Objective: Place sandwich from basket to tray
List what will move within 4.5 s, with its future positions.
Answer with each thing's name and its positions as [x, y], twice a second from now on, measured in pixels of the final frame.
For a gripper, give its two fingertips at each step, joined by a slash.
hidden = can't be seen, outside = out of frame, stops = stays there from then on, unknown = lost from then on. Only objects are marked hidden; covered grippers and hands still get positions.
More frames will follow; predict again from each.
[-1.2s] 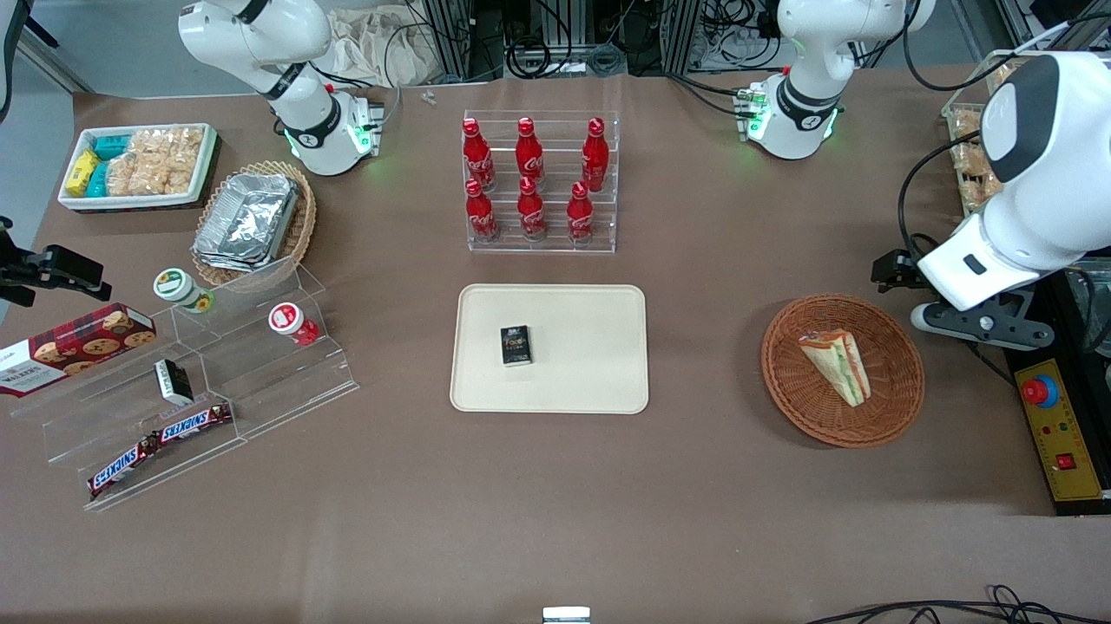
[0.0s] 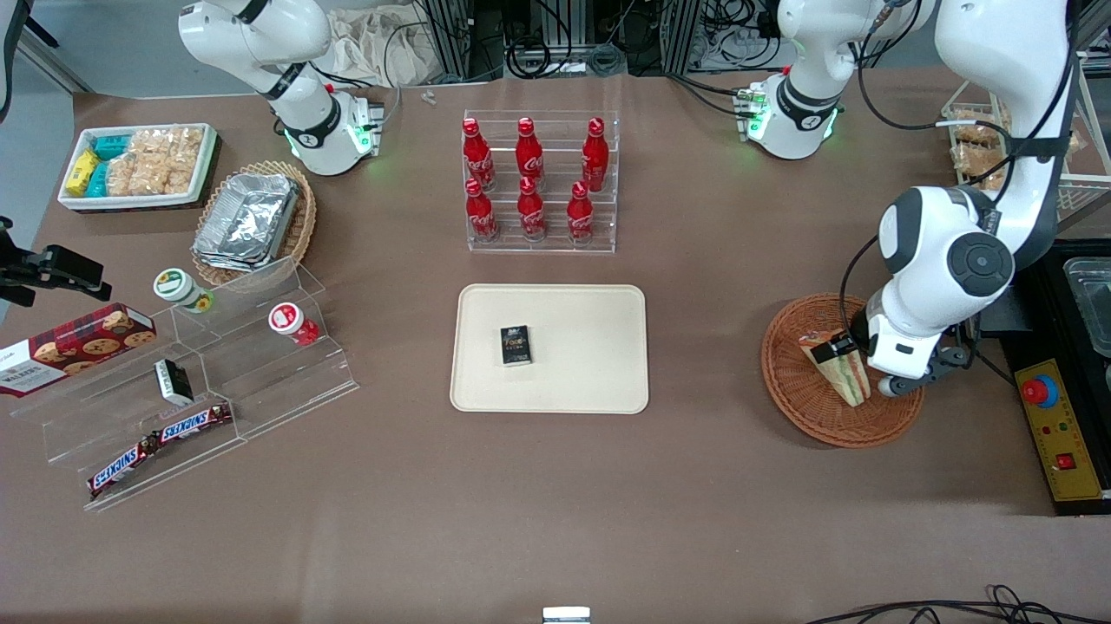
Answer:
wrapped triangular sandwich: [838, 366] [838, 366] [838, 366] [847, 367] [781, 361] [712, 354] hidden hidden [611, 359] [611, 359]
gripper: [829, 361]/[872, 339] [827, 359]/[867, 336] [828, 364]/[861, 343] [843, 367]/[855, 358] [833, 346]/[842, 341] [665, 338]/[673, 336] [609, 348]/[617, 347] [600, 358]/[631, 354] [683, 390]/[736, 371] [767, 345]/[825, 335]

